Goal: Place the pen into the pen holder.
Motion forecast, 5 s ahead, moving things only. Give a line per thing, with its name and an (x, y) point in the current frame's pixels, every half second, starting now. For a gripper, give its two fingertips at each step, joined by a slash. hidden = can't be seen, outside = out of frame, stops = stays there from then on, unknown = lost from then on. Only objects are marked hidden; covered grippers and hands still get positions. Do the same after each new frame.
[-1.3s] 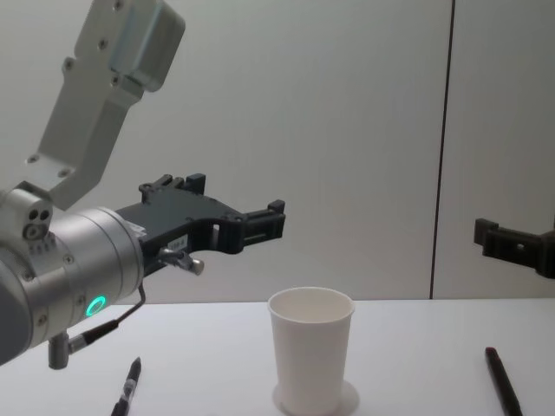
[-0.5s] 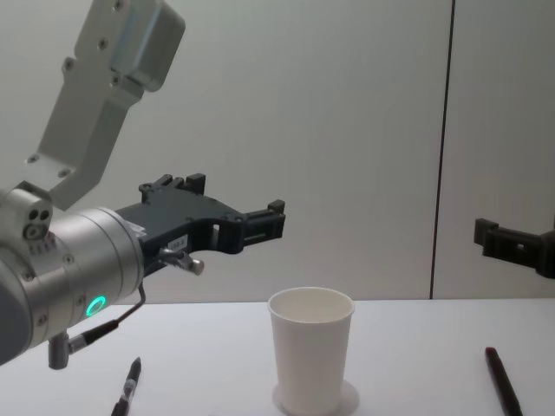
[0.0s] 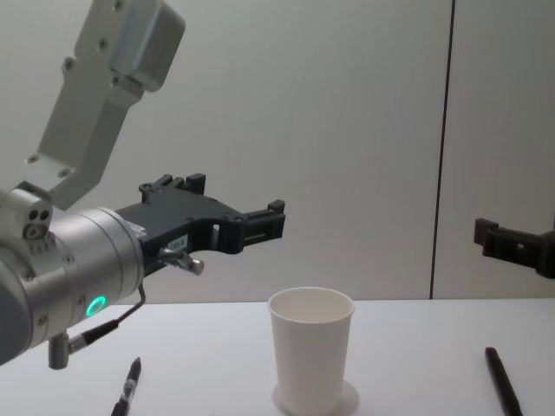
black marker with red ends: (504, 385) (504, 385) (504, 385) (504, 385) (504, 385) (504, 385) (504, 385) (501, 385) (494, 379) (486, 359) (465, 307)
right gripper: (480, 231)/(553, 222) (481, 248)/(553, 243) (481, 266)/(553, 264) (481, 286)/(553, 287) (477, 314)/(549, 318) (472, 340)/(539, 344) (464, 362)/(527, 366) (464, 377)/(511, 381) (470, 373)/(497, 374) (470, 354)/(487, 352) (453, 306)/(470, 301)

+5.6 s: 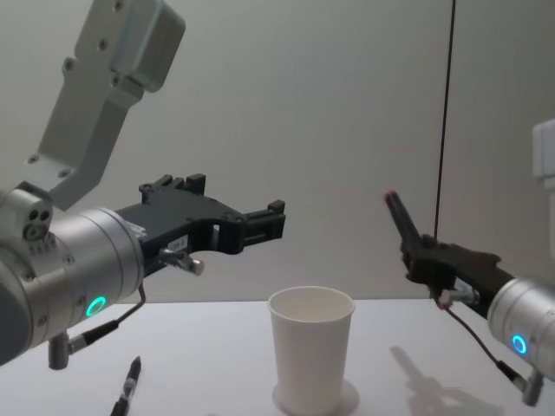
black marker with red ends: (417, 250) (357, 223) (322, 225) (304, 232) (295, 286) (301, 315) (308, 320) stops
right gripper: (408, 250)/(426, 243) (349, 224)/(366, 216) (314, 227)/(331, 218) (297, 235)/(314, 225) (280, 245)/(305, 232) (270, 249)/(312, 232) (270, 238)/(325, 222) (277, 216)/(338, 204) (298, 177)/(359, 176) (331, 160)/(395, 164) (385, 166)/(454, 174)

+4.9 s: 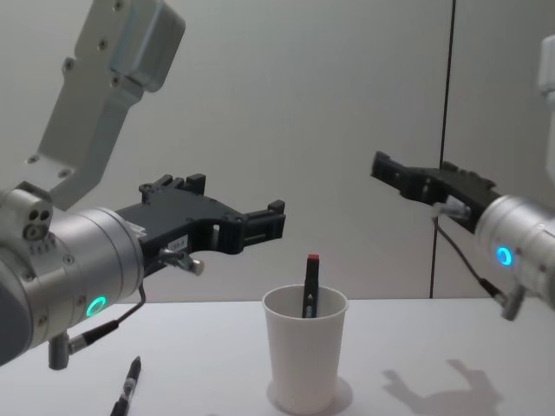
left gripper: (198, 182)/(278, 212) (198, 182)/(278, 212) (195, 185)/(276, 214) (187, 193)/(267, 219) (160, 233)/(238, 252) (133, 272)/(206, 286) (114, 303)/(186, 316) (106, 330)/(174, 342) (101, 355)/(168, 366) (98, 373)/(160, 381) (105, 388)/(142, 393)
right gripper: (378, 164)/(447, 171) (414, 177)/(485, 185) (440, 188)/(513, 196) (448, 192)/(522, 200) stops

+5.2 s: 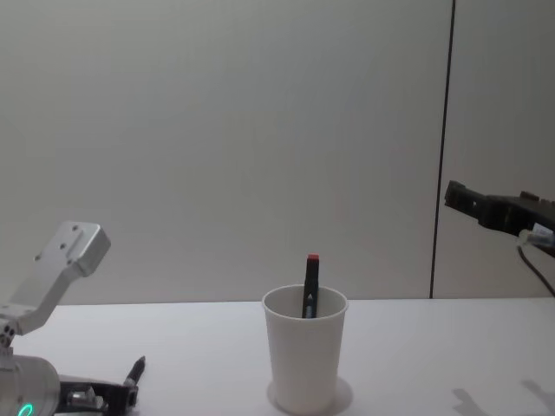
black ballpoint pen: (123, 396) (120, 398) (120, 356) (145, 295) (177, 230) (209, 165) (248, 146) (289, 139) (317, 135) (320, 136) (322, 136)
left gripper: (111, 393)/(133, 396) (113, 396)/(125, 399) (113, 353)/(126, 356) (138, 292)/(151, 297) (168, 227)/(181, 233) (198, 162)/(212, 170) (234, 144)/(248, 153) (273, 139)/(286, 148) (298, 136)/(311, 147) (302, 137)/(315, 148) (304, 138)/(317, 149)
right gripper: (451, 192)/(525, 201) (451, 192)/(525, 201) (451, 192)/(525, 201) (451, 192)/(525, 201) (451, 192)/(525, 201) (451, 192)/(525, 201) (448, 191)/(521, 199) (444, 189)/(516, 197) (432, 181)/(502, 189) (405, 161)/(468, 171) (378, 139)/(432, 155)

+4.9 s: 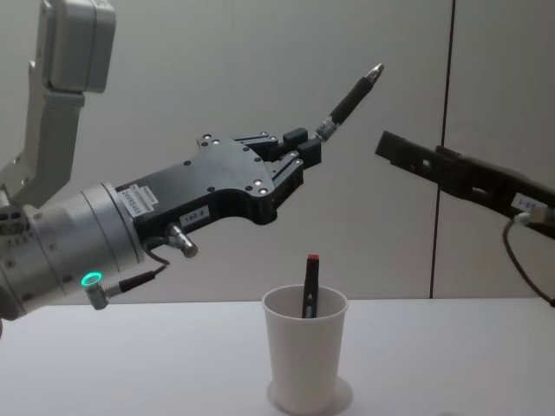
black ballpoint pen: (322, 136) (322, 136) (322, 136) (322, 136) (322, 135) (322, 133) (325, 129) (329, 126) (333, 125) (344, 136) (359, 156)
left gripper: (304, 138)/(317, 149) (304, 138)/(317, 149) (304, 138)/(317, 149) (304, 138)/(317, 149) (304, 138)/(317, 149) (304, 137)/(317, 148) (301, 134)/(323, 152) (294, 128)/(335, 161) (286, 125)/(341, 167) stops
right gripper: (382, 144)/(438, 157) (361, 121)/(410, 147) (340, 99)/(381, 136) (321, 78)/(357, 124) (325, 80)/(352, 110) (329, 81)/(348, 101) (335, 80)/(349, 97) (340, 77)/(353, 93) (343, 76)/(356, 92) (351, 89)/(365, 102) (362, 112)/(377, 119)

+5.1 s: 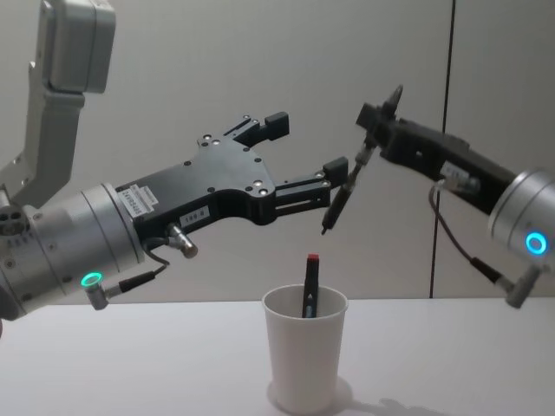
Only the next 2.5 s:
black ballpoint pen: (362, 159) (353, 192) (345, 224) (311, 316) (289, 334) (289, 334)
right gripper: (364, 116)/(380, 122) (355, 151)/(370, 153) (345, 186)/(361, 184) (329, 203)/(356, 192) (316, 206)/(369, 192) (316, 207)/(371, 194)

